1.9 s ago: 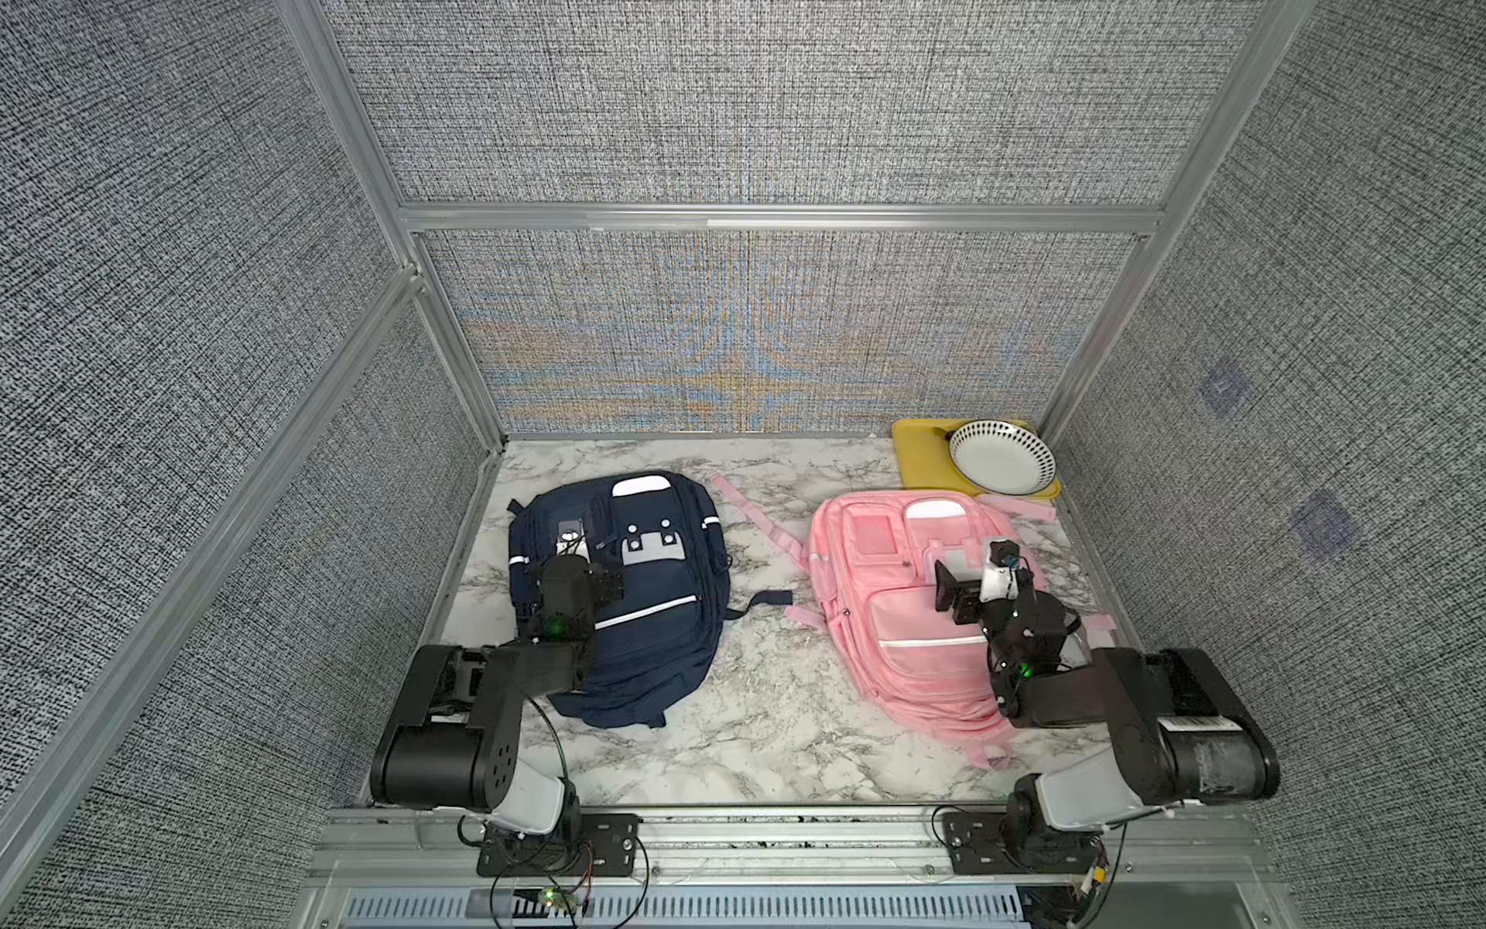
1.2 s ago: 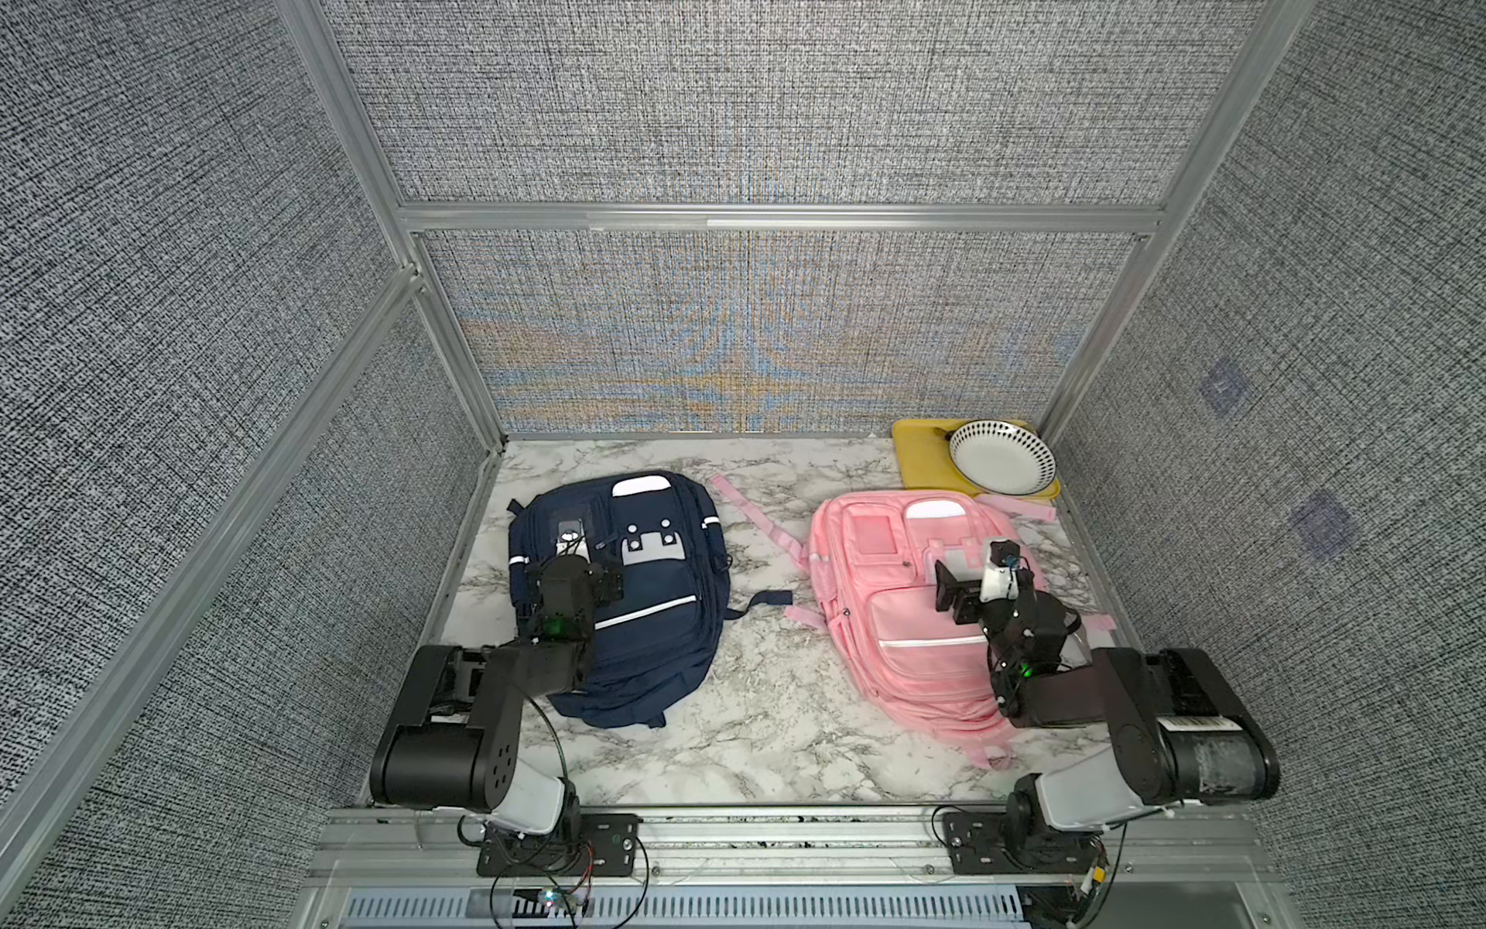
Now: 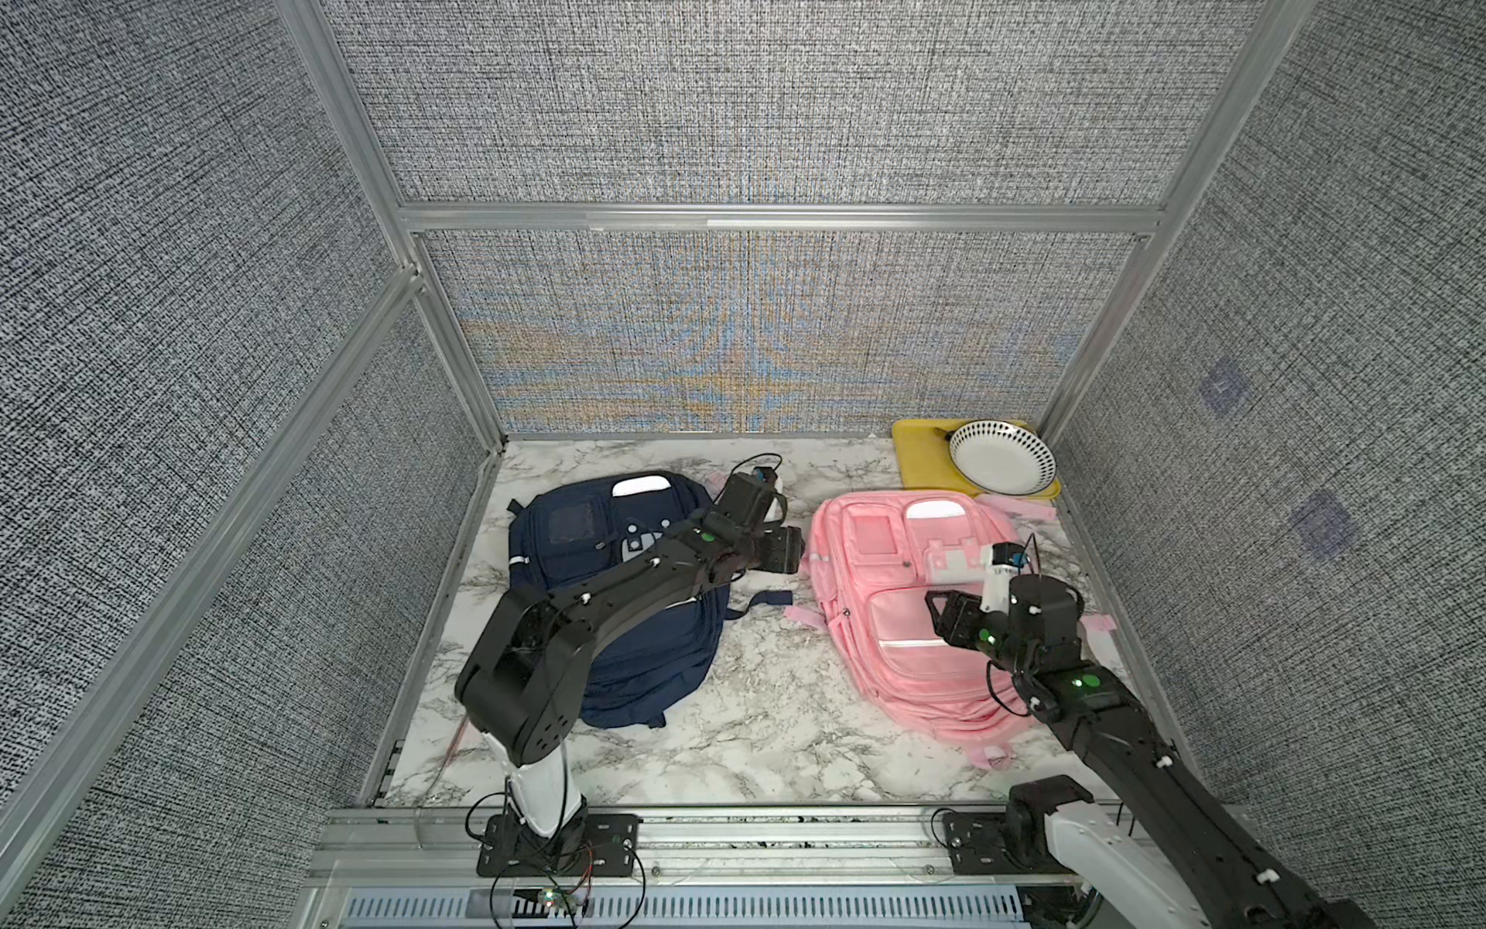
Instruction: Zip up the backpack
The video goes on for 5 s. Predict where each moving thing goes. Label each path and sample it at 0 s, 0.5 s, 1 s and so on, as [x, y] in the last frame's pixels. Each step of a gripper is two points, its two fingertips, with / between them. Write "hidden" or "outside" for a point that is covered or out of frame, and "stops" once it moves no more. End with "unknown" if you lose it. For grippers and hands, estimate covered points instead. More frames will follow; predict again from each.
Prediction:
pink backpack: [933, 613] [936, 613] [927, 607] [884, 575] stops
robot's left gripper: [768, 543]/[804, 547] [809, 568]/[832, 565] [821, 564]/[822, 564] [786, 545]/[786, 545] stops
robot's right gripper: [926, 594]/[954, 600] [945, 637]/[974, 653] [933, 637]/[961, 654] [896, 594]/[922, 605] [879, 551]/[902, 557] [794, 616]/[813, 620] [797, 616]/[813, 622] [802, 604]/[819, 611] [805, 615]/[817, 619] [812, 626]/[814, 626] [819, 632]/[822, 632]

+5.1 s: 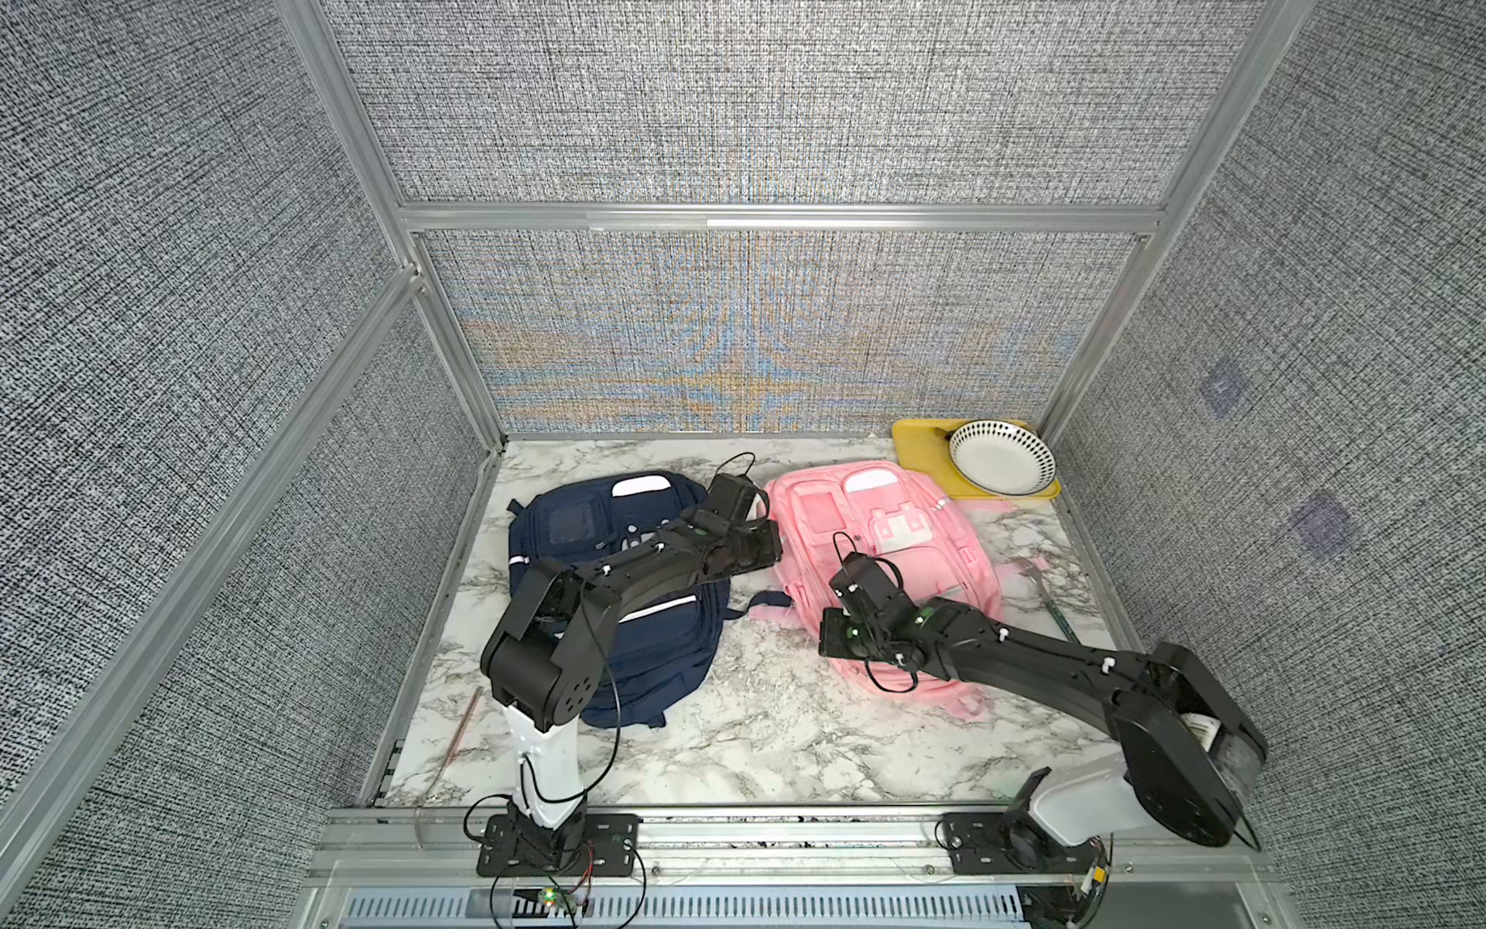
robot's left gripper: [780, 548]/[781, 548] [774, 532]/[774, 532] [773, 519]/[774, 518] [772, 526]/[773, 526] [765, 531]/[771, 529] [768, 538]/[794, 533] [784, 601]/[813, 596] [810, 607]/[832, 601] [818, 602]/[830, 599] [816, 601]/[817, 601] [804, 585]/[806, 584]

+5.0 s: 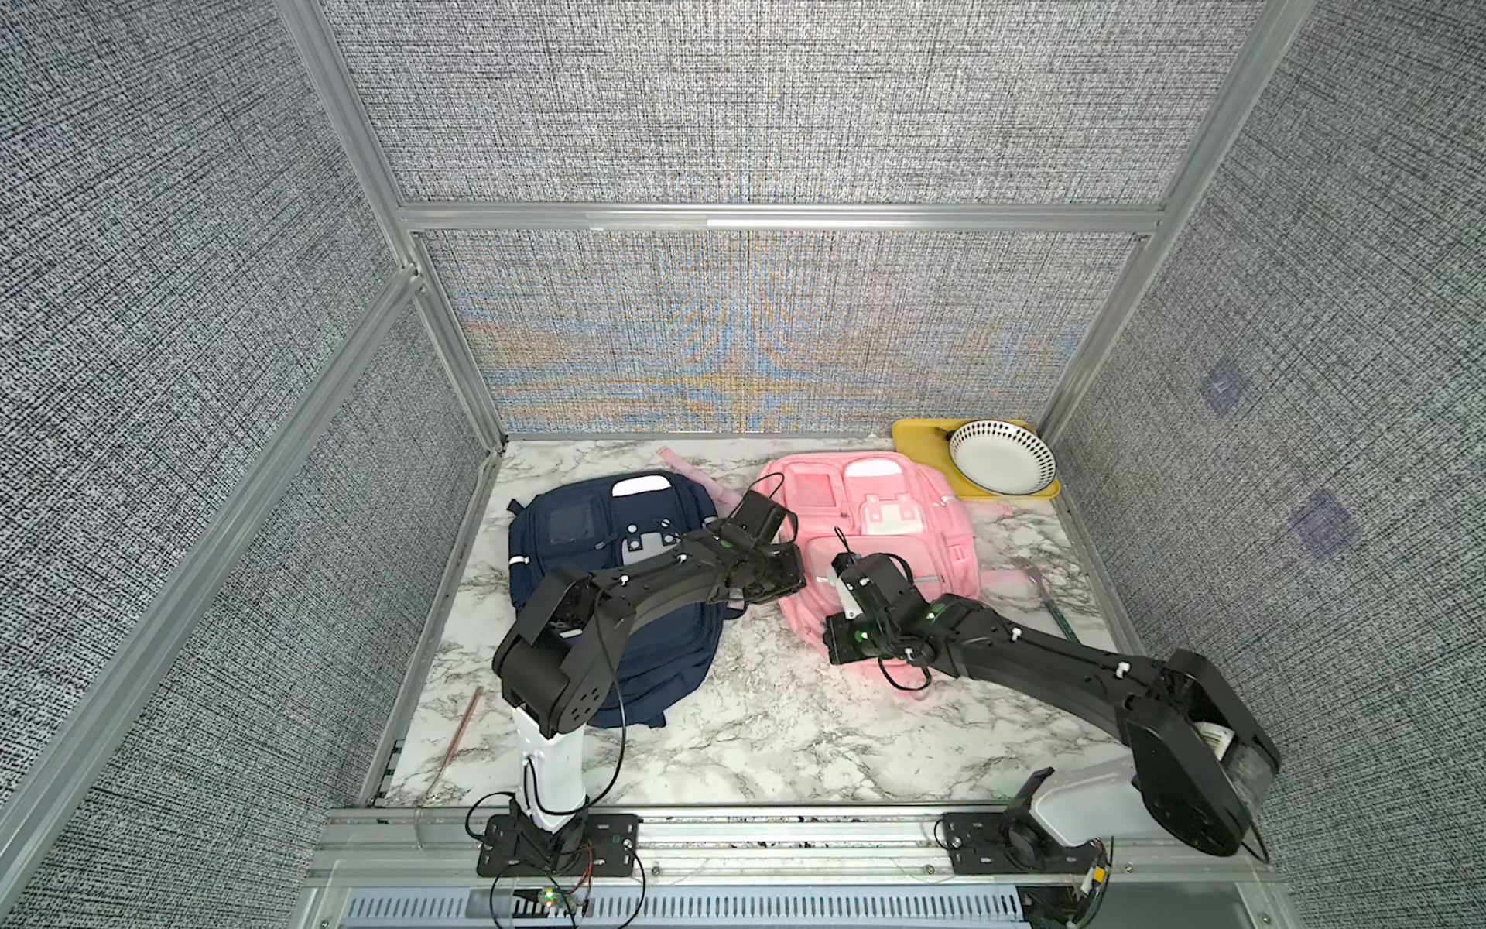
pink backpack: [871, 560] [870, 560] [866, 560] [861, 560] [861, 560] [859, 559] [855, 557] [850, 558] stops
robot's left gripper: [802, 582]/[804, 582] [796, 577]/[798, 576] [792, 583]/[809, 578] [804, 627]/[826, 621] [817, 627]/[831, 623] [814, 616]/[816, 616] [798, 612]/[799, 611] [787, 610]/[789, 609] [782, 608]/[784, 607] [770, 593]/[772, 592] [747, 594]/[755, 591]
robot's right gripper: [824, 640]/[826, 639] [843, 642]/[846, 641] [841, 648]/[843, 648] [834, 645]/[836, 644] [834, 643]/[836, 643] [833, 644]/[835, 643] [843, 646]/[845, 645] [859, 644]/[861, 644] [877, 643]/[879, 643] [872, 639]/[874, 639] [849, 639]/[851, 639]

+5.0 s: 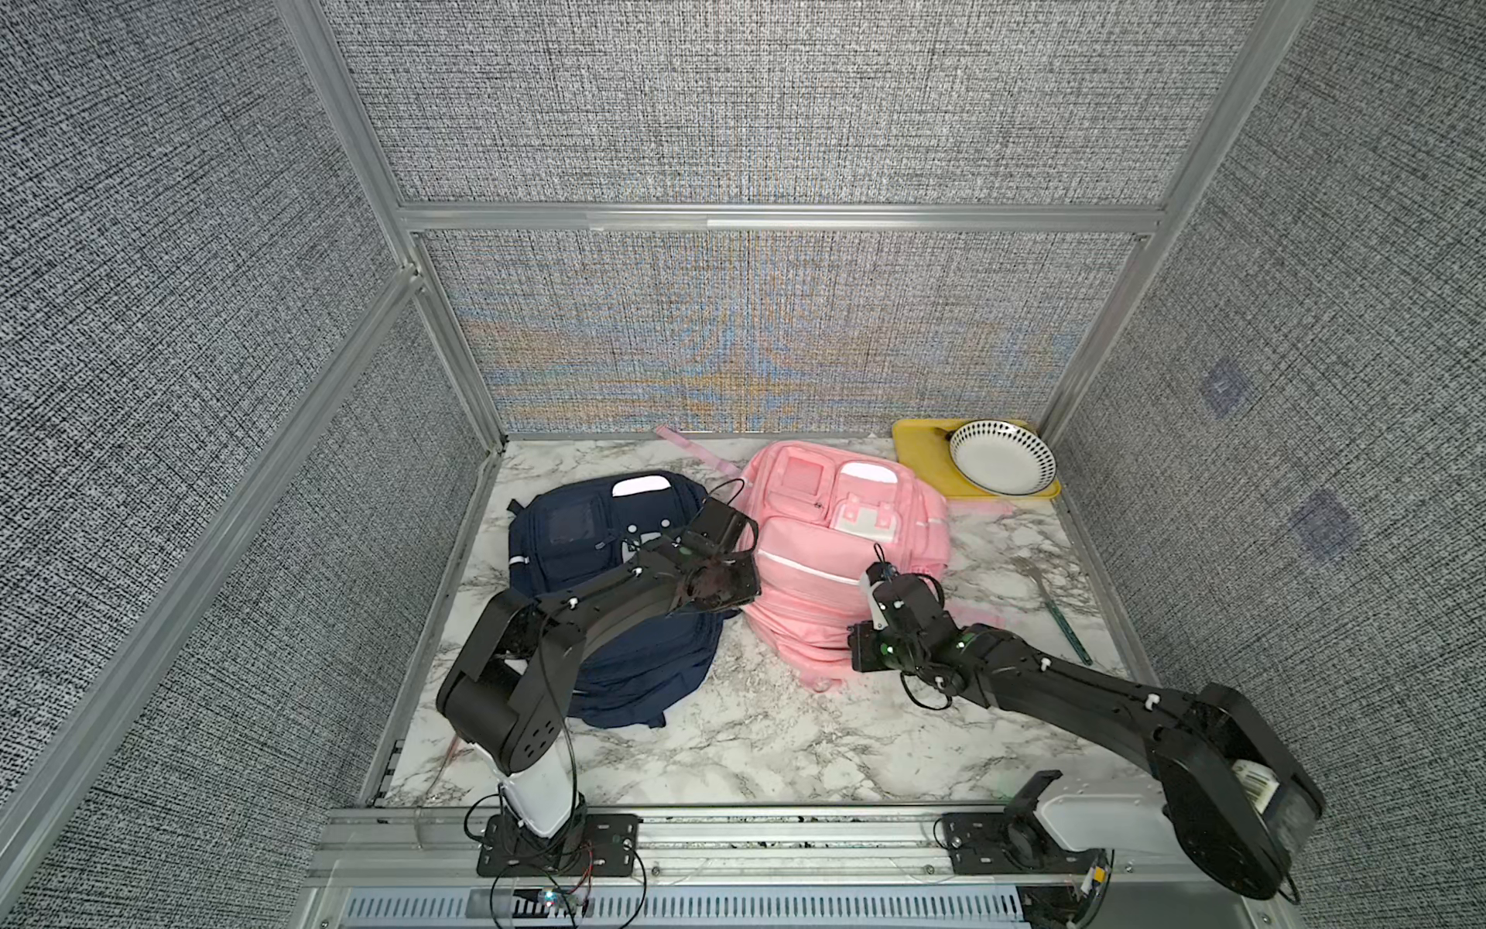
pink backpack: [840, 555] [836, 553] [836, 553] [833, 555] [843, 559] [873, 567] [875, 567] [861, 567] stops
robot's left gripper: [748, 593]/[756, 591] [779, 613]/[793, 610] [799, 628]/[824, 620] [801, 630]/[831, 620] [805, 623]/[820, 618] [814, 617]/[816, 616] [816, 616]/[818, 615] [802, 618]/[804, 617] stops
robot's right gripper: [849, 640]/[851, 640] [839, 637]/[841, 636] [833, 637]/[835, 636] [829, 638]/[831, 638] [832, 648]/[833, 647] [840, 647]/[842, 647] [853, 649]/[855, 648] [875, 659]/[878, 658] [889, 654]/[891, 653] [894, 647]/[897, 647] [913, 625]/[915, 625]

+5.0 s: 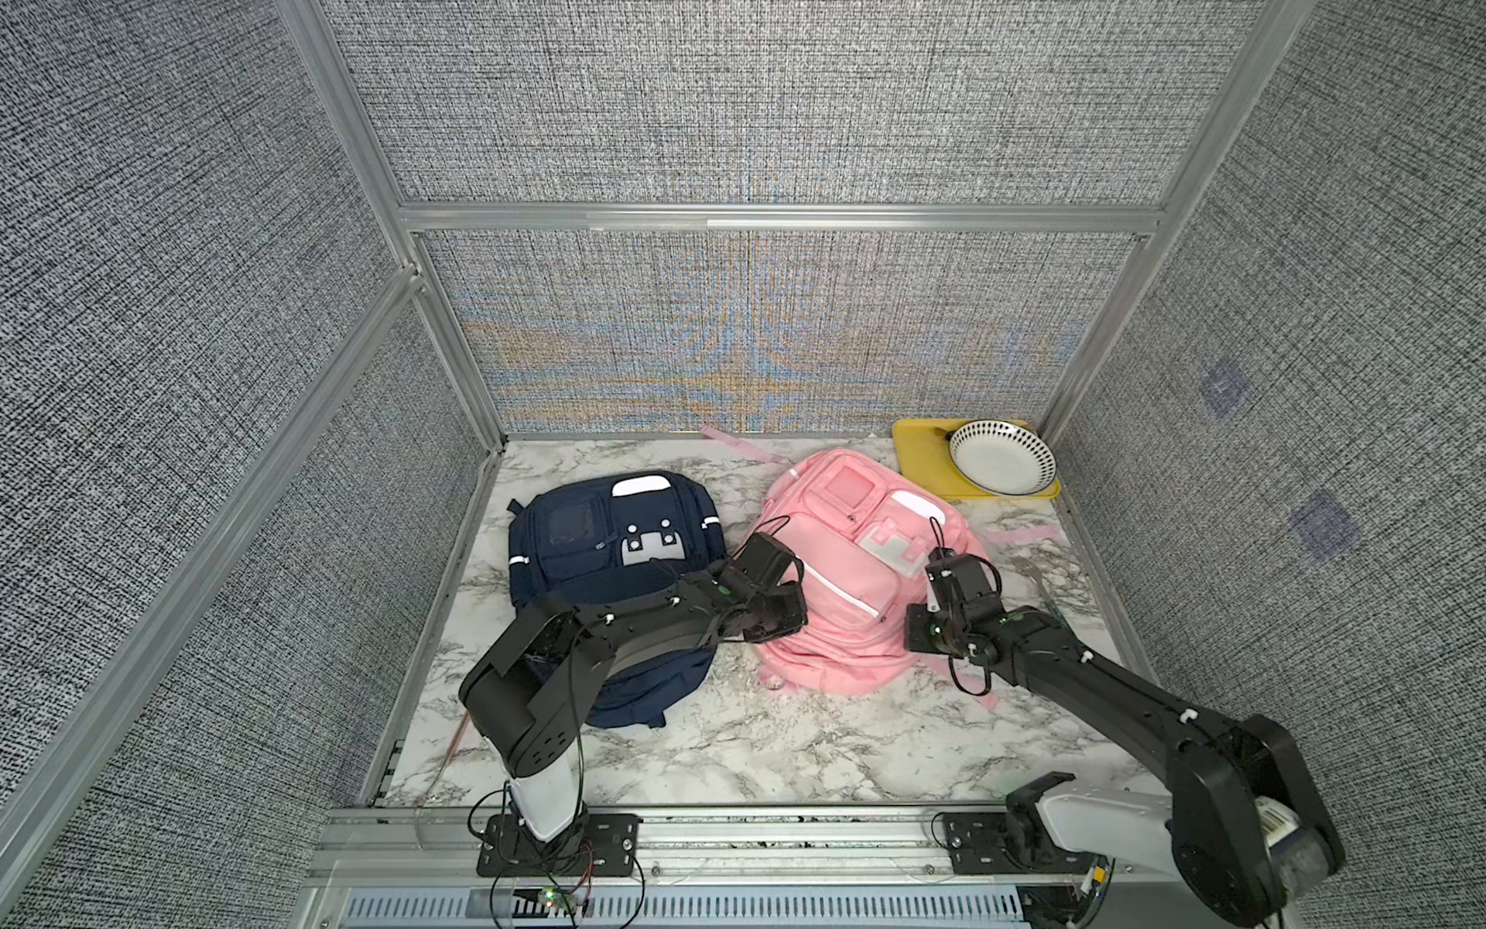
pink backpack: [861, 569] [857, 571] [853, 566] [849, 568] [851, 567] [855, 560] [858, 560] [859, 560] [859, 560] [858, 554] [849, 538]
robot's left gripper: [802, 619]/[804, 619] [803, 621]/[805, 621] [811, 612]/[813, 611] [838, 635]/[839, 634] [880, 637]/[884, 636] [832, 619]/[855, 616] [725, 565]/[751, 556] [741, 543]/[764, 534] [752, 538]/[754, 537] [765, 537]/[765, 536] [772, 542]/[773, 542]
robot's right gripper: [913, 625]/[915, 625] [932, 612]/[934, 612] [937, 590]/[939, 590] [932, 574]/[935, 574] [929, 554]/[931, 554] [930, 517]/[946, 518] [894, 562]/[914, 562] [856, 612]/[875, 611] [848, 640]/[867, 640] [857, 633]/[877, 636] [877, 598]/[898, 601]

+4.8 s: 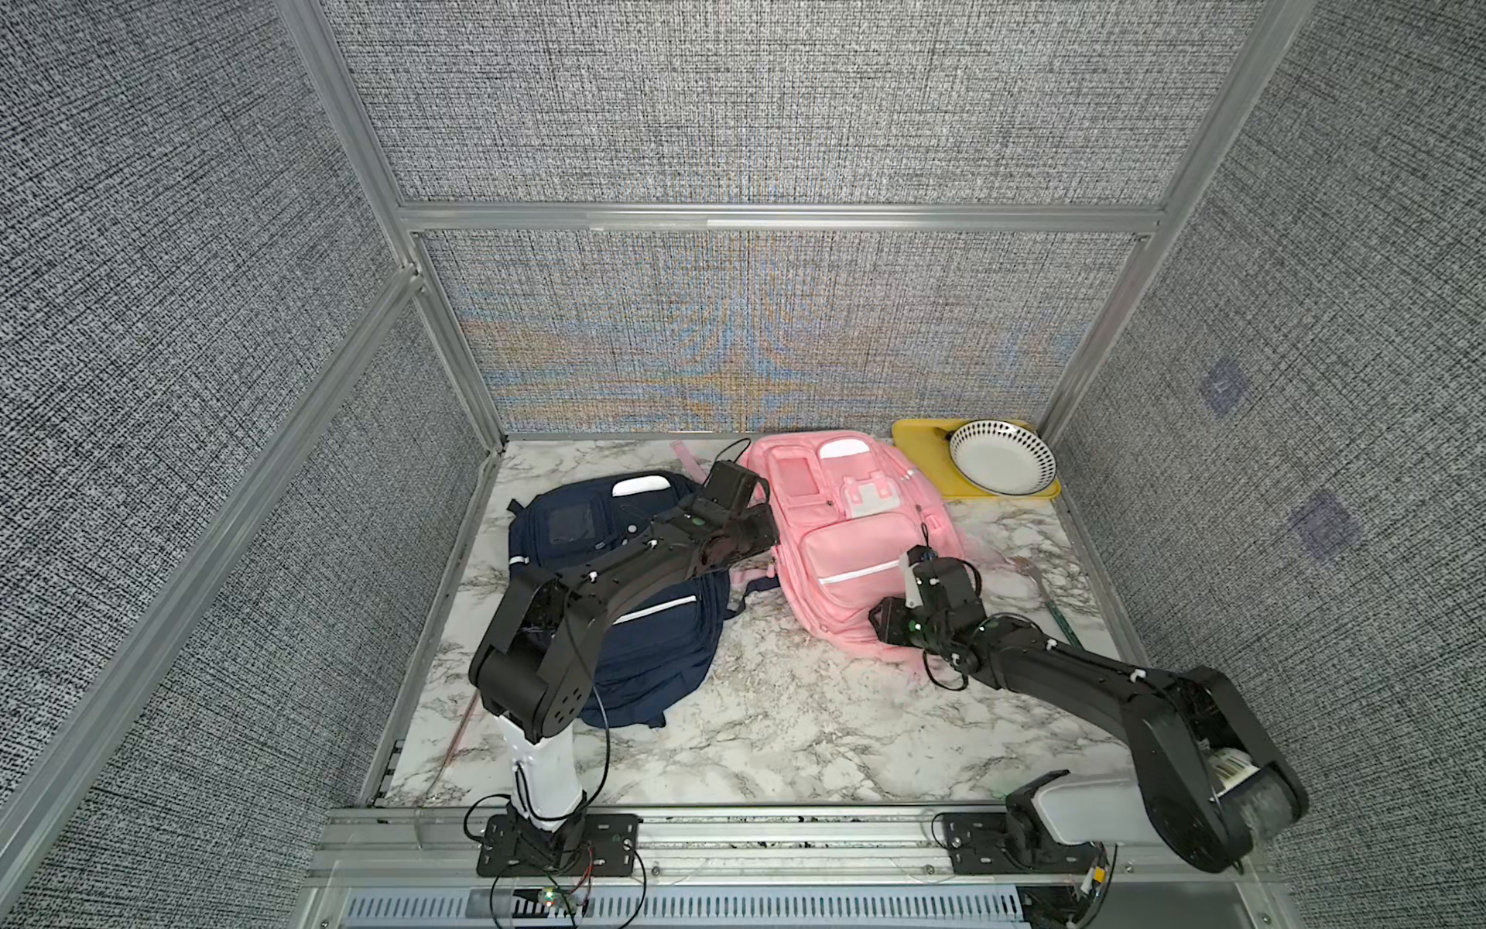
robot's left gripper: [774, 535]/[774, 535] [774, 560]/[774, 560] [782, 569]/[783, 569] [789, 570]/[790, 570] [791, 569]/[792, 569] [792, 572]/[792, 572] [791, 574]/[791, 574] [791, 575]/[791, 575] [787, 576]/[787, 576] [784, 582]/[784, 582] [773, 580]/[773, 580]
robot's right gripper: [869, 613]/[890, 616] [877, 575]/[898, 577] [855, 605]/[879, 605] [805, 667]/[832, 665] [779, 642]/[807, 645] [789, 611]/[813, 617] [805, 602]/[806, 602] [821, 610]/[822, 611] [823, 621]/[825, 621] [819, 630]/[821, 630] [824, 645]/[825, 645]

